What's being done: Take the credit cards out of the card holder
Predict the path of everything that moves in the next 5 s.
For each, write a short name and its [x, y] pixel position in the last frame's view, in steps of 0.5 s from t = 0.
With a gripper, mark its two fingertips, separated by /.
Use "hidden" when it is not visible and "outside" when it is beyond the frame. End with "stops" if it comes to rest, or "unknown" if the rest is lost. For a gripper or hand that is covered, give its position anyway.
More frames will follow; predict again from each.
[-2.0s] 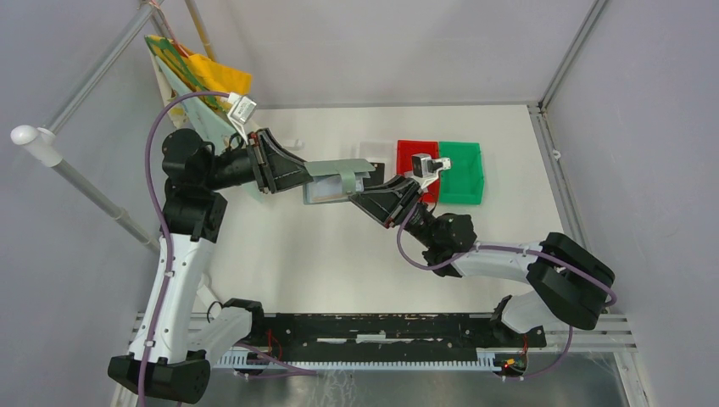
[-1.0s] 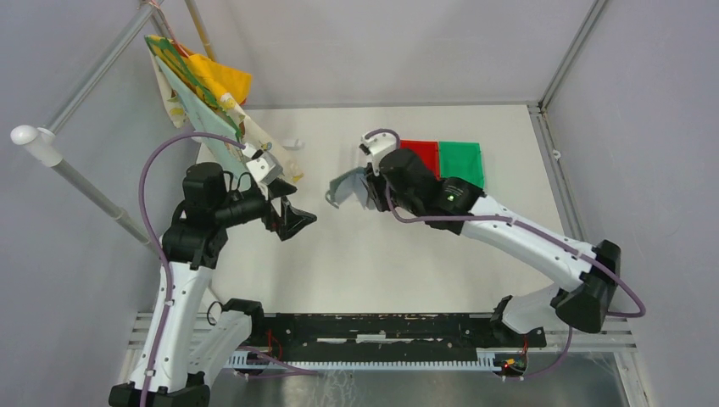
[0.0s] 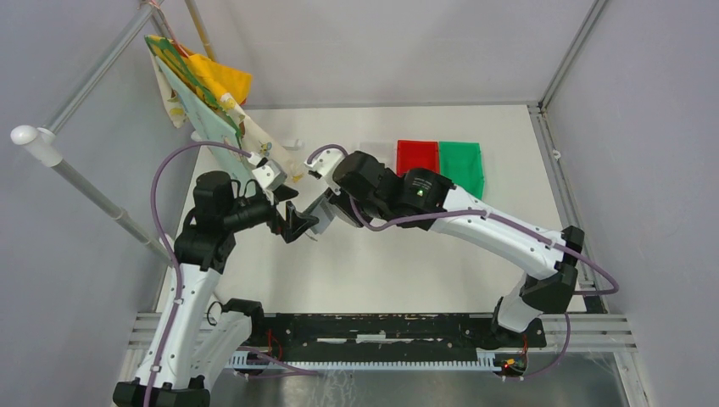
green card holder: [326, 212] [327, 209] [329, 211] [331, 209] [333, 205] [332, 202] [329, 211] [327, 221] [331, 222] [344, 218] [341, 230]
white card with black stripe: [320, 214] [315, 209] [314, 211] [317, 207] [320, 200] [321, 198] [322, 207] [321, 216] [325, 218] [338, 215] [334, 227]
gold card: hidden [342, 211] [341, 216] [342, 216] [344, 213] [346, 211] [345, 219] [341, 231] [346, 235] [358, 233] [354, 245]
robot's left gripper: [299, 193]/[318, 218] [305, 203]/[315, 217] [309, 208]/[317, 220] [311, 211]/[316, 218] [318, 208]/[320, 209] [323, 209]/[323, 209] [320, 218]/[320, 218] [319, 229]/[319, 230] [318, 230]/[318, 236] [315, 217]/[315, 240] [316, 216]/[316, 230]
robot's right gripper: [348, 209]/[354, 202] [348, 209]/[354, 202] [353, 215]/[357, 208] [361, 205]/[366, 200] [356, 212]/[360, 207] [358, 211]/[365, 199] [337, 191]/[342, 166] [329, 212]/[326, 187] [322, 214]/[322, 214] [345, 206]/[345, 206] [341, 215]/[341, 215]

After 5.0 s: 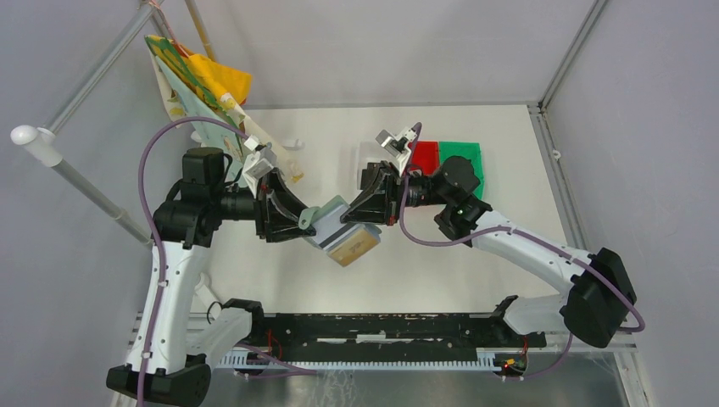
green card holder: [340, 230] [330, 236] [330, 234] [329, 231] [328, 228] [326, 227] [327, 215] [328, 197] [329, 182] stops
white card with black stripe: [334, 228] [322, 233] [322, 230] [322, 227] [322, 224] [321, 222] [321, 210] [324, 192] [326, 177] stops
gold card: [354, 246] [345, 253] [342, 250] [340, 248] [337, 245] [335, 243] [336, 232] [339, 213] [341, 198] [341, 201] [339, 205]
robot's left gripper: [316, 216]/[316, 230] [317, 222]/[317, 226] [317, 223]/[317, 228] [317, 219]/[317, 229] [317, 218]/[317, 222] [319, 212]/[319, 217] [321, 203]/[321, 203] [323, 183]/[323, 183] [324, 168]/[324, 168] stops
robot's right gripper: [341, 216]/[341, 216] [330, 224]/[330, 224] [329, 220]/[329, 220] [330, 207]/[330, 207] [327, 214]/[327, 214] [326, 215]/[326, 215] [340, 205]/[339, 194] [368, 193]/[368, 182] [347, 202]/[345, 197] [336, 193]/[332, 189] [328, 190]/[327, 189]

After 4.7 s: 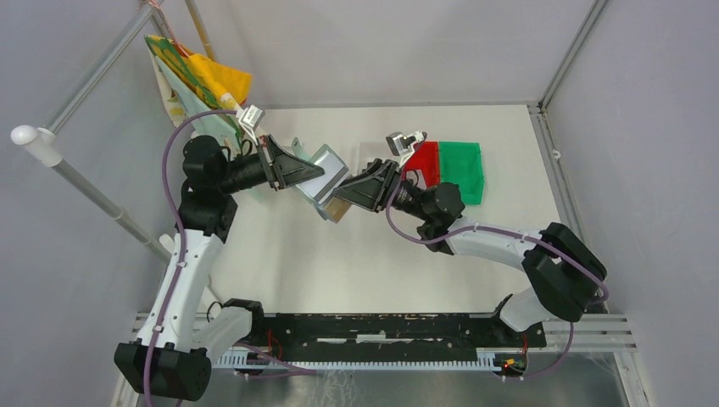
green card holder: [327, 182] [327, 185] [328, 187] [330, 190] [331, 191] [331, 189] [330, 188] [328, 188] [322, 193] [319, 201] [319, 204]
white card with black stripe: [324, 178] [324, 181] [325, 183] [327, 184] [329, 186] [331, 186] [331, 187] [345, 191] [389, 184] [412, 169] [413, 173]
gold card: [340, 202] [338, 207] [341, 209] [344, 211] [346, 212] [344, 210] [343, 208] [341, 207] [334, 208] [331, 216] [331, 218]
robot's left gripper: [323, 169]/[323, 169] [322, 172]/[323, 171] [321, 172]/[322, 171] [322, 172]/[322, 172] [322, 172]/[322, 172] [322, 171]/[322, 171] [322, 170]/[322, 170] [321, 169]/[321, 169] [318, 178]/[318, 178] [317, 186]/[317, 186] [317, 190]/[317, 190]
robot's right gripper: [333, 191]/[329, 188] [326, 189]/[326, 189] [328, 192]/[328, 192] [335, 196]/[333, 195] [335, 195]/[335, 195] [342, 202]/[342, 202] [340, 198]/[337, 197] [349, 209]/[349, 209] [393, 175]/[393, 175] [420, 179]/[420, 179] [416, 172]/[416, 172]

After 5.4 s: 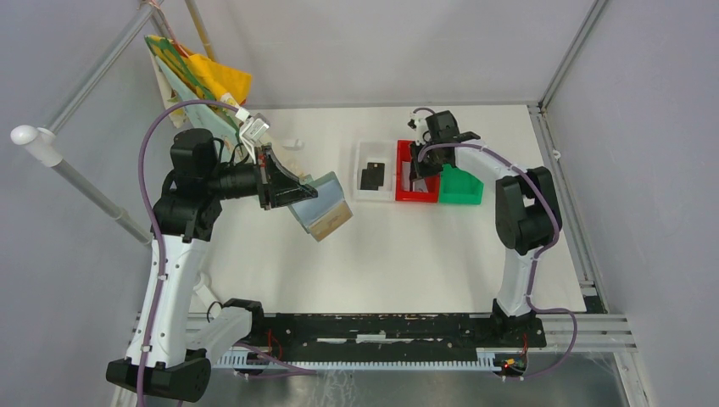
green card holder: [319, 206] [320, 210] [321, 216] [319, 218] [317, 214] [318, 209] [323, 201] [329, 193] [327, 201] [326, 213] [328, 212]
gold card: [331, 220] [331, 225] [331, 232] [328, 236] [323, 235] [320, 232] [321, 225] [321, 219] [323, 219] [318, 228] [318, 228]
robot's left gripper: [317, 191]/[317, 191] [317, 193]/[317, 193] [318, 202]/[318, 202] [317, 208]/[317, 208] [317, 200]/[317, 221] [315, 204]/[317, 230] [319, 205]/[319, 224] [320, 209]/[320, 220] [321, 216]/[322, 222] [320, 222]/[320, 228] [319, 223]/[320, 229]
robot's right gripper: [412, 178]/[415, 178] [406, 152]/[426, 146] [352, 209]/[352, 175] [325, 229]/[321, 200] [317, 219]/[317, 219] [316, 201]/[316, 201] [321, 193]/[321, 193] [328, 191]/[328, 191] [341, 192]/[338, 180] [327, 207]/[327, 194] [333, 216]/[333, 183]

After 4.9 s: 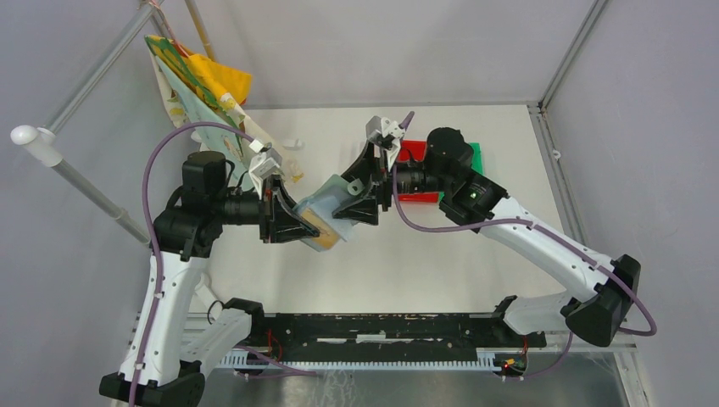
gold card: [318, 228] hidden hidden hidden hidden [319, 209] stops
robot's left gripper: [319, 224]/[320, 230] [316, 210]/[319, 215] [316, 207]/[320, 211] [317, 206]/[320, 209] [317, 206]/[320, 210] [318, 208]/[320, 212] [318, 209]/[321, 213] [316, 217]/[319, 222] [317, 217]/[320, 228] [314, 208]/[320, 220] [317, 206]/[320, 224]
robot's right gripper: [333, 213]/[333, 185] [323, 228]/[327, 190] [324, 244]/[336, 205] [321, 223]/[340, 190] [332, 203]/[351, 180] [336, 193]/[357, 171] [324, 211]/[339, 187] [329, 197]/[329, 196] [334, 199]/[334, 198] [338, 202]/[338, 201] [342, 199]/[342, 198]

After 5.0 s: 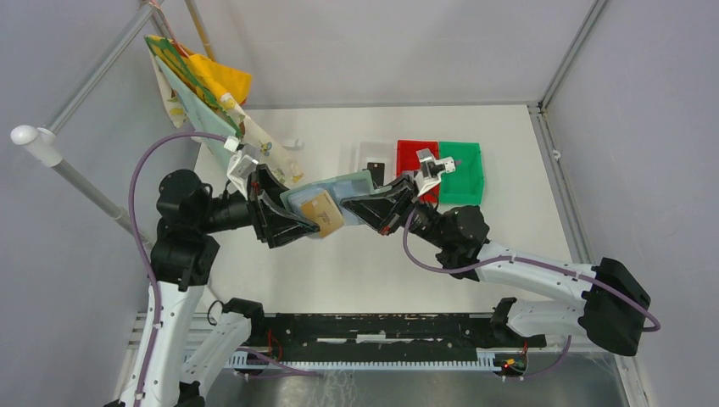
green card holder: [328, 203] [325, 206] [325, 207] [326, 208] [326, 203] [325, 192] [330, 206] [330, 204] [331, 200] [334, 194] [336, 190]
gold card: [321, 214] [318, 215] [317, 216] [318, 215] [319, 210] [320, 198] [321, 210] [322, 208] [323, 206] [327, 200] [329, 196]
robot's left gripper: [317, 205]/[320, 224] [317, 202]/[318, 221] [316, 205]/[317, 224] [319, 212]/[319, 222] [320, 212]/[320, 218] [315, 198]/[319, 201] [315, 212]/[319, 216] [319, 216]/[321, 220] [321, 205]/[323, 210] [325, 198]/[327, 202] [327, 198]/[328, 202]
robot's right gripper: [341, 199]/[341, 199] [338, 201]/[338, 201] [337, 201]/[337, 201] [339, 202]/[339, 202] [347, 207]/[346, 202] [369, 166]/[377, 148] [330, 219]/[335, 203] [337, 224]/[337, 213] [333, 216]/[330, 206] [339, 208]/[334, 202] [340, 206]/[336, 202]

